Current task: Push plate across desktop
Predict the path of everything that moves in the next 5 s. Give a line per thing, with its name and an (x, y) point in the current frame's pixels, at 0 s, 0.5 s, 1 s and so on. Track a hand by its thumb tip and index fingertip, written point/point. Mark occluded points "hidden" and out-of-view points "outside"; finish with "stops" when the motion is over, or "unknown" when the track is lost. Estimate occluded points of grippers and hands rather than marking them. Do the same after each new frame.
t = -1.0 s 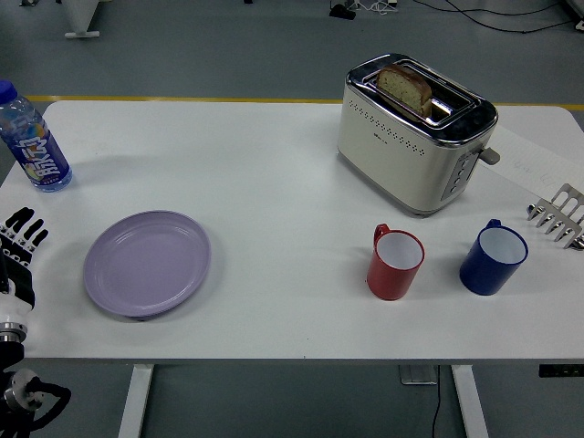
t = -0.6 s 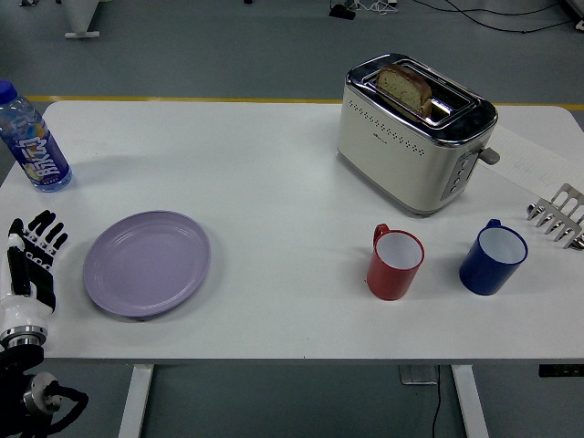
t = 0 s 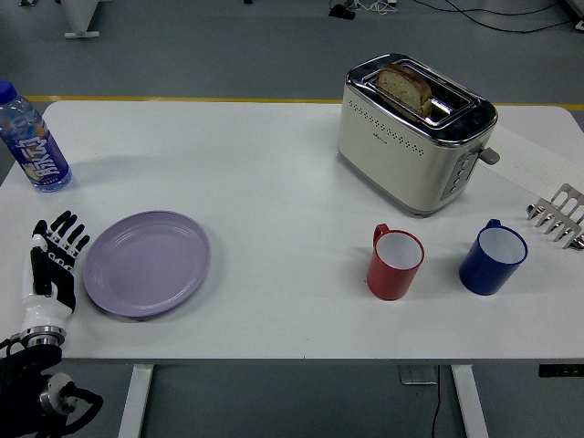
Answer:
purple plate: (147, 264) (150, 263) (166, 261) (187, 262) (206, 264) (225, 268) (243, 274) (259, 279) (276, 287) (287, 292) (292, 294)
black and white robot hand: (43, 221)/(68, 212) (63, 219)/(88, 210) (79, 220)/(104, 209) (102, 217)/(127, 207) (123, 215)/(149, 205) (144, 215)/(171, 207) (162, 216)/(189, 208) (181, 218)/(208, 211) (199, 219)/(226, 213) (208, 219)/(236, 213) (207, 217)/(235, 211)

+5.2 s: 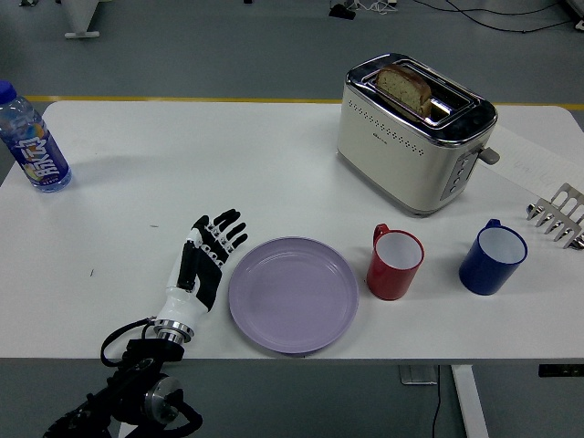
black and white robot hand: (206, 216)/(235, 210) (144, 186)/(172, 179) (61, 171)/(92, 166) (15, 174)/(43, 168) (0, 177)/(25, 168) (0, 182)/(23, 173) (0, 183)/(23, 175) (0, 183)/(21, 174) (0, 183)/(21, 175) (0, 183)/(23, 175) (0, 183)/(26, 176)

